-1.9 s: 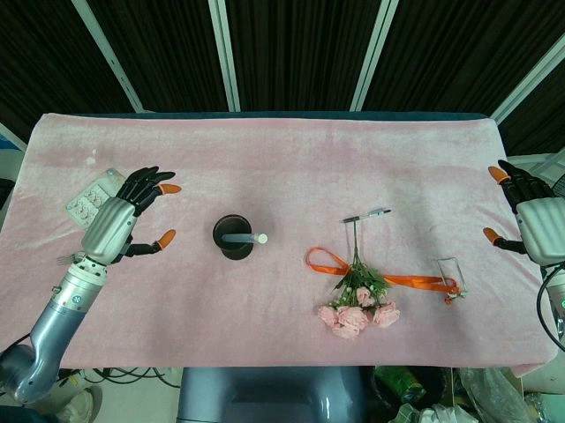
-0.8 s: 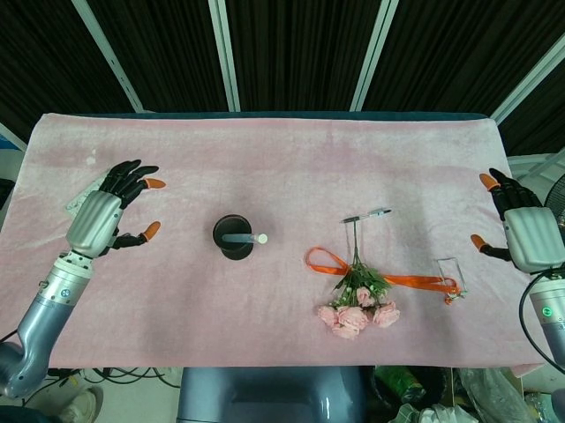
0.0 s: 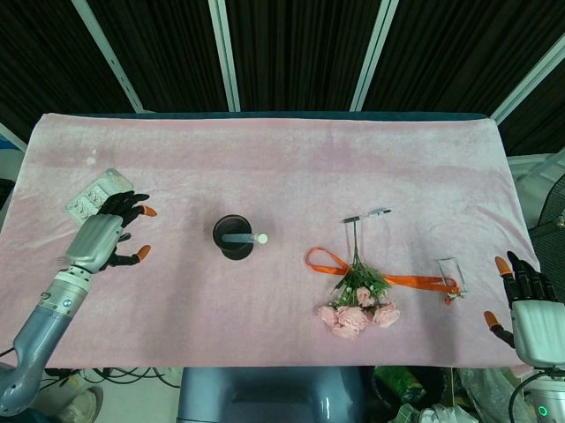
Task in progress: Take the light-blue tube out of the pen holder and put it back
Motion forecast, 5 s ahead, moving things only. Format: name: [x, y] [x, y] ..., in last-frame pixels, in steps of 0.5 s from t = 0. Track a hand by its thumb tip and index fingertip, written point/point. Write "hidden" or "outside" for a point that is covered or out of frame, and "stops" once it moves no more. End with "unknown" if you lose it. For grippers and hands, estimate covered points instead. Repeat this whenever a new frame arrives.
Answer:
light-blue tube with white cap: [245, 238] [245, 238] [245, 238] [245, 238] [245, 238] [248, 239] [246, 237] [238, 232] [236, 224] [227, 213] [221, 218]
left robot hand: [149, 247]/[156, 214] [203, 247]/[211, 219] [230, 245]/[239, 222] [238, 244]/[246, 225] [241, 244]/[247, 230] [245, 244]/[248, 232] [243, 243]/[246, 231] [238, 239]/[241, 226] [236, 231]/[241, 216] [221, 218]/[233, 203] [217, 227]/[225, 208]
right robot hand: [486, 312]/[496, 257] [488, 311]/[502, 257] [484, 313]/[498, 259] [490, 312]/[504, 258] [493, 311]/[509, 257] [495, 312]/[511, 256] [494, 312]/[511, 257] stops

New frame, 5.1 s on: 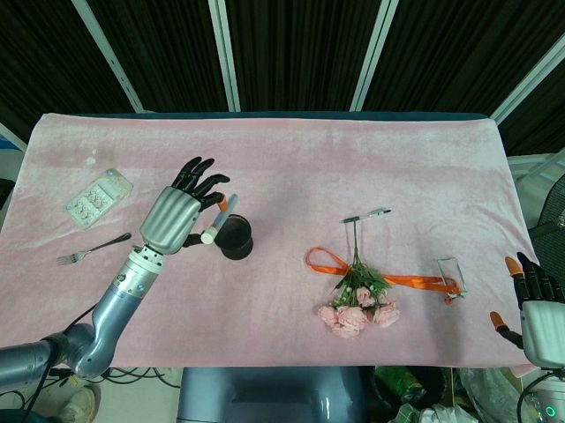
light-blue tube with white cap: [220, 219] [249, 228] [234, 222] [162, 206] [220, 226] [274, 241] [243, 233] [211, 246] [201, 250] [221, 253] [232, 240]
left robot hand: [217, 230]/[224, 210] [254, 238]/[255, 223] [238, 231]/[240, 216] [167, 212]/[167, 199] [222, 232]/[225, 219] [276, 247]/[281, 234] [247, 237]/[249, 223] [216, 258]/[220, 239] [203, 260]/[209, 242] [223, 257]/[229, 243] [228, 242]/[236, 229]

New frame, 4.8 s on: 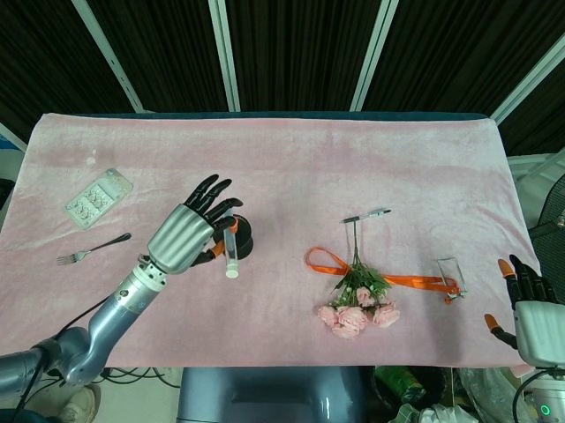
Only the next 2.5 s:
light-blue tube with white cap: [230, 243] [235, 235] [238, 232] [238, 238] [241, 239] [243, 240]
left robot hand: [225, 243]/[234, 232] [231, 240]/[239, 226] [236, 240]/[241, 225] [237, 244]/[240, 232] [239, 244]/[243, 233] [234, 241]/[241, 215]

